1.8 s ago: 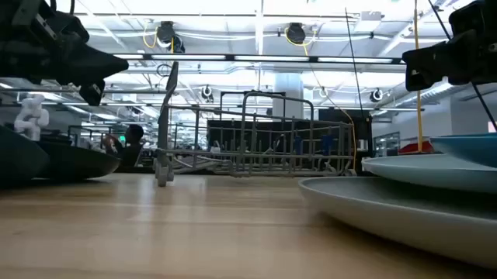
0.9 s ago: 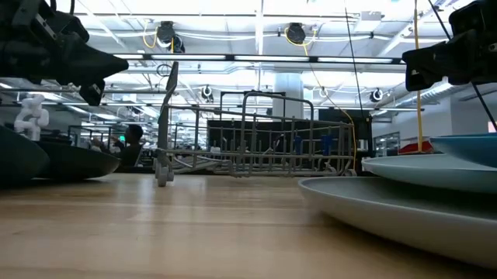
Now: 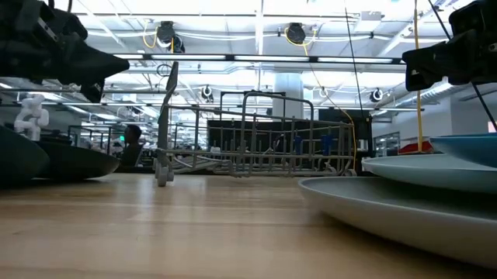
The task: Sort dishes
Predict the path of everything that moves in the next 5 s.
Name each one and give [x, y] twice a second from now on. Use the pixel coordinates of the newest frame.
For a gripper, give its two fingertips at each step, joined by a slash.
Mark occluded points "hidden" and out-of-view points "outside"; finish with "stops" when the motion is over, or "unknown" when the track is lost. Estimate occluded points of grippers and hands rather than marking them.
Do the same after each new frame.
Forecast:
blue plate: [478, 149] [478, 149] [478, 149] [478, 149] [478, 149] [478, 149] [478, 149] hidden [478, 139] [451, 60] [368, 5]
grey plate: [435, 211] [435, 211] [435, 211] [435, 211] [435, 211] [435, 211] [435, 211] [439, 210] [446, 209] stops
robot's left gripper: [130, 65]/[130, 64] [122, 6]/[121, 5] outside outside outside outside/[467, 132] outside/[482, 171] outside outside outside outside
robot's right gripper: [403, 56]/[402, 57] [402, 56]/[402, 57] [389, 59]/[389, 60] [384, 46]/[384, 46] [384, 46]/[384, 47] [384, 46]/[384, 47] [384, 46]/[384, 47] [383, 49]/[383, 50] [383, 51]/[383, 52] [384, 44]/[384, 45] outside

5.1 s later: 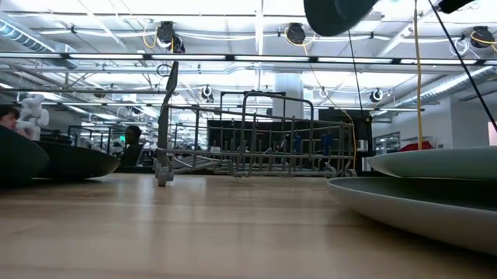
blue plate: [344, 4] [323, 51] [296, 68] [295, 90] [293, 108] [296, 112] [302, 107] [306, 103] [303, 107] [300, 111] [298, 111]
robot's left gripper: outside outside [306, 8]/[306, 8] [297, 34]/[297, 34] [298, 55]/[298, 55] [303, 61]/[305, 56] [313, 55]/[319, 42] [317, 43]/[328, 11] [313, 76]/[330, 49] [315, 79]/[336, 55] [306, 71]/[329, 52]

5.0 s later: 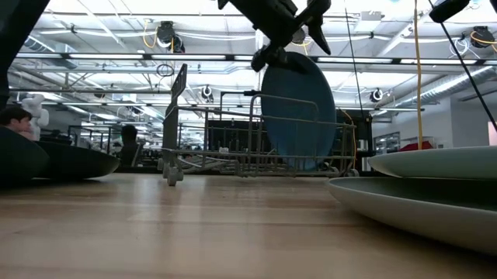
blue plate: [298, 111] [301, 111] [308, 111] stops
pale green plate: [458, 164] [458, 164] [458, 164] [458, 164] [458, 164] [458, 164] [458, 164] [458, 164] [461, 163] [465, 163] [469, 163]
grey plate: [447, 208] [447, 208] [447, 208] [447, 208] [447, 208] [447, 208] [447, 208] [447, 208] [450, 207] [454, 205] [457, 203]
robot's left gripper: [306, 71]/[329, 52] [299, 69]/[321, 53] [312, 68]/[332, 49] [318, 60]/[337, 40] [314, 70]/[334, 52] [300, 69]/[319, 53] [290, 50]/[310, 33] [334, 2]/outside [450, 57]/[475, 77] [428, 133]/[435, 184] [435, 140]/[442, 169]

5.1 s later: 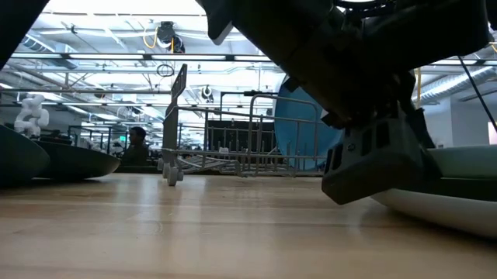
pale green plate: [470, 163] [466, 150] [443, 97] [343, 8] [269, 9] [290, 16] [315, 25] [287, 53] [277, 74] [283, 94] [288, 105]
robot's left gripper: [435, 143]/[440, 167] [453, 145]/[455, 149] [455, 60]/[455, 60] outside outside outside outside outside [280, 23]/[280, 23] [281, 44]/[281, 44] [286, 52]/[286, 52]

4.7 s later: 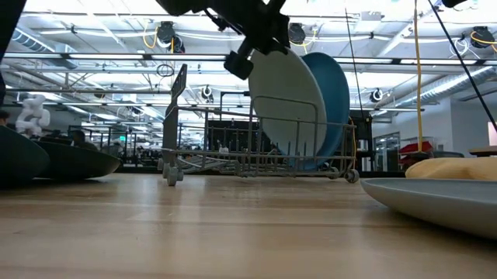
pale green plate: [287, 102] [289, 107] [291, 111] [298, 110] [303, 110] [308, 112] stops
robot's left gripper: [287, 48]/[287, 48] [288, 58]/[289, 57] [294, 67]/[303, 49] [297, 61]/[307, 38] [300, 54]/[309, 32] [301, 64]/[313, 44] [323, 54]/[338, 30] outside [396, 61]/[410, 58] [376, 137]/[343, 174] [431, 163]/[385, 221]

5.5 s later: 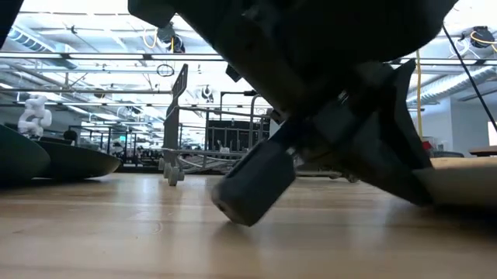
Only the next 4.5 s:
blue plate: hidden [313, 112] [313, 112] [313, 112] [313, 112] [313, 112] [313, 112] [313, 112] [328, 112] [336, 112]
pale green plate: hidden [308, 112] [308, 112] [308, 112] [308, 112] [308, 112] [308, 112] [308, 112] [323, 112] [332, 112]
grey plate: [472, 186] [443, 89] [364, 8] [289, 5] [293, 24] [284, 55] [280, 81] [272, 88] [286, 95] [297, 101]
wire dish rack: [259, 141] [259, 141] [259, 141] [259, 141] [259, 141] [259, 141] [259, 141] [259, 141] [270, 139] [275, 139]
robot's left gripper: [432, 199]/[428, 206] [415, 45]/[415, 45] outside outside outside [297, 4]/[297, 4] [288, 12]/[288, 12] [285, 35]/[285, 35] [298, 30]/[298, 30] [302, 43]/[302, 43]

